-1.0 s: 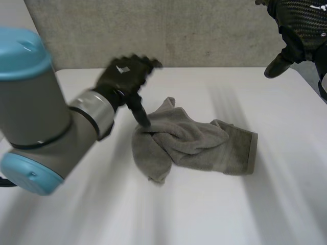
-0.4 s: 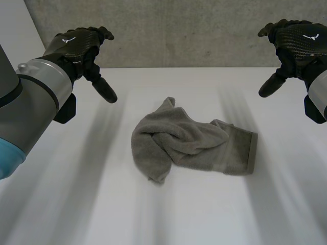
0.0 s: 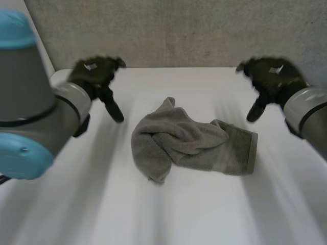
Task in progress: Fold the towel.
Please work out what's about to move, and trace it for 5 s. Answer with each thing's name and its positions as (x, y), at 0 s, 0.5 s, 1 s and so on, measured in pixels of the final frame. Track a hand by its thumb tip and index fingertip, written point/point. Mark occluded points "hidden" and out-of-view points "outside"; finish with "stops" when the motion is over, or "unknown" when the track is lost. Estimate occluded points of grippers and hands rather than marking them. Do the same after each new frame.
gray towel: (190, 143) (190, 143) (190, 141) (190, 138) (200, 139) (197, 149) (193, 159) (191, 163) (188, 162) stops
left robot hand: (121, 120)/(125, 66) (135, 155)/(151, 134) (155, 188)/(169, 148) (149, 161)/(155, 140) (101, 90)/(109, 60) (112, 118)/(121, 82) (124, 146)/(133, 104) (128, 157)/(137, 112) (128, 156)/(136, 113) (127, 158)/(136, 114) (131, 162)/(139, 129)
right robot hand: (250, 119)/(237, 70) (247, 181)/(232, 152) (244, 169)/(232, 151) (246, 159)/(237, 142) (299, 92)/(282, 77) (283, 134)/(263, 109) (266, 177)/(244, 142) (262, 187)/(242, 152) (266, 176)/(250, 149) (273, 159)/(261, 139) (276, 160)/(266, 141)

